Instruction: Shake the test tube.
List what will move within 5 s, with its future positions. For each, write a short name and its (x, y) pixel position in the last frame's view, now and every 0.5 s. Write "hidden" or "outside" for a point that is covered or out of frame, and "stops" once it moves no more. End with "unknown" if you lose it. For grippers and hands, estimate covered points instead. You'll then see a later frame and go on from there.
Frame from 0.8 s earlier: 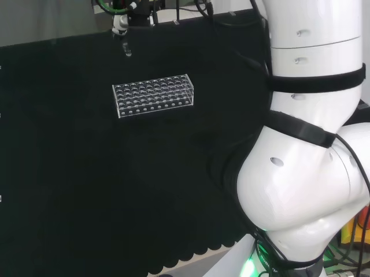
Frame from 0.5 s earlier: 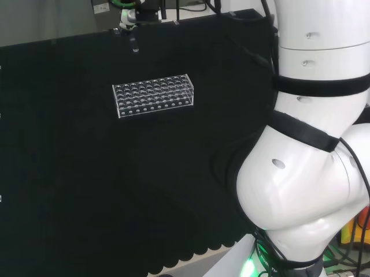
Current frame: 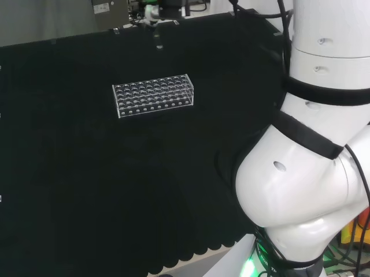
clear test tube: (157, 36) (203, 27) (209, 26) (203, 27) (157, 33) (149, 30) (196, 27) (210, 26) (202, 26) (165, 26) (146, 24)
robot's hand: (156, 24) (203, 15) (231, 9) (203, 15) (150, 20) (147, 18) (193, 17) (230, 9) (209, 13) (166, 13) (141, 10)

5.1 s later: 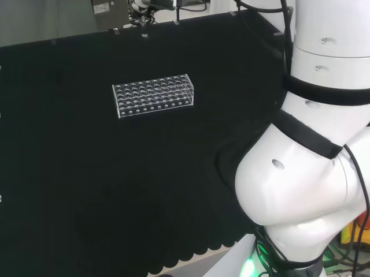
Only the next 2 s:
clear test tube: (143, 24) (187, 26) (219, 26) (216, 26) (197, 31)
robot's hand: (144, 11) (183, 16) (227, 12) (220, 12) unknown

